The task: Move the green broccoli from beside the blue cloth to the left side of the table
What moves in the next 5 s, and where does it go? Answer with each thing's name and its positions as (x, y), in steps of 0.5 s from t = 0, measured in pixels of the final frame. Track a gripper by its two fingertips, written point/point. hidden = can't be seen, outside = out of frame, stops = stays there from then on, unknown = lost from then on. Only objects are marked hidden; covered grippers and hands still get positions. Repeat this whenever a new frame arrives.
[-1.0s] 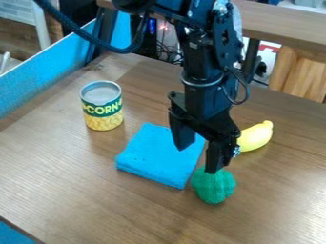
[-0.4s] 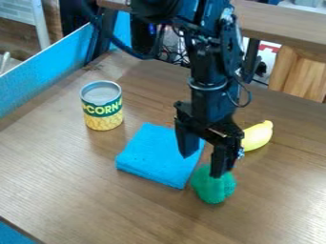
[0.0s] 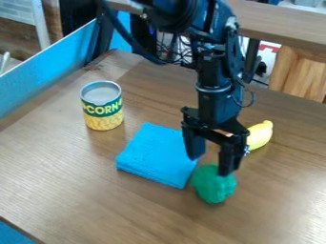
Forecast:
green toy broccoli: (213, 184) (210, 181) (203, 181) (192, 186) (179, 192) (159, 159) (92, 150) (46, 147) (16, 148) (11, 159) (12, 159)
black robot gripper: (196, 156)/(227, 173) (204, 167)/(237, 183) (197, 172)/(231, 189) (189, 177)/(217, 193) (178, 184)/(203, 199) (163, 153)/(184, 164) (95, 144)/(116, 153) (48, 140)/(69, 149) (17, 139)/(37, 148) (13, 134)/(38, 147) (15, 113)/(42, 126)

